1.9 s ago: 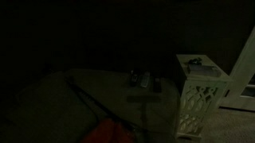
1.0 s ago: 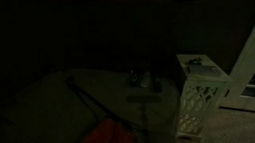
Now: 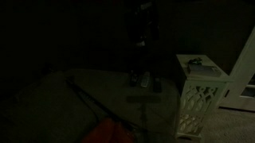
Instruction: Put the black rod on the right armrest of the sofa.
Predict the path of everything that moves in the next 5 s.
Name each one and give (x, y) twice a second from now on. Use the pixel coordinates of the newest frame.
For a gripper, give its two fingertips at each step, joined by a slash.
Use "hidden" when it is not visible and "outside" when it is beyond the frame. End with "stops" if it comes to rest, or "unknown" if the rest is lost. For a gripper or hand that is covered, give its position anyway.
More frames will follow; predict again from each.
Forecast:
gripper: (156, 39)/(145, 52) (154, 38)/(143, 50) (139, 45)/(128, 56) (130, 68)/(124, 80) (138, 79)/(133, 93) (120, 78)/(113, 90) (114, 79)/(107, 88) (113, 82)/(106, 90) (110, 94)/(102, 103) (105, 111)/(95, 122) (107, 108)/(97, 119)

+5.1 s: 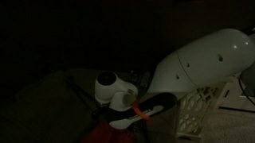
gripper: (108, 106)/(98, 116) (112, 106)/(101, 116) (113, 106)/(103, 115) (115, 110)/(105, 118) (119, 111)/(109, 119) (124, 115)/(115, 125) (122, 116)/(113, 124) (121, 118)/(117, 122) (118, 129)/(118, 129) (119, 123)/(118, 124) (125, 121)/(119, 126)

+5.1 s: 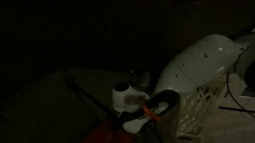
gripper: (125, 123)/(118, 129) (121, 116)/(110, 125) (124, 113)/(115, 123) (129, 119)/(121, 128) (134, 120)/(125, 129) (135, 125)/(127, 133) (132, 129)/(124, 137) (130, 131)/(126, 135) (127, 136)/(127, 136) (126, 131)/(126, 132) (128, 124)/(128, 124)

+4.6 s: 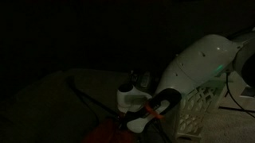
black rod: (98, 103) (98, 101) (98, 100) (98, 97) (99, 92) (100, 89) (100, 85) (99, 78) (99, 71) (99, 67) (100, 68)
gripper: (127, 128)/(126, 129) (128, 123)/(128, 124) (124, 122)/(124, 122) (123, 115)/(123, 115) (131, 102)/(131, 102) (131, 102)/(131, 102) (131, 90)/(131, 90) (128, 79)/(127, 79) (126, 65)/(126, 65) (126, 61)/(125, 61) (131, 65)/(131, 65)

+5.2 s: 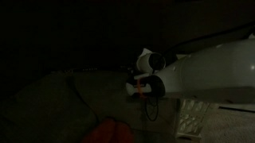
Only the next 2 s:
gripper: (133, 66)/(132, 67) (131, 66)/(124, 68) (122, 66)/(109, 69) (112, 52)/(98, 50) (119, 43)/(107, 34)

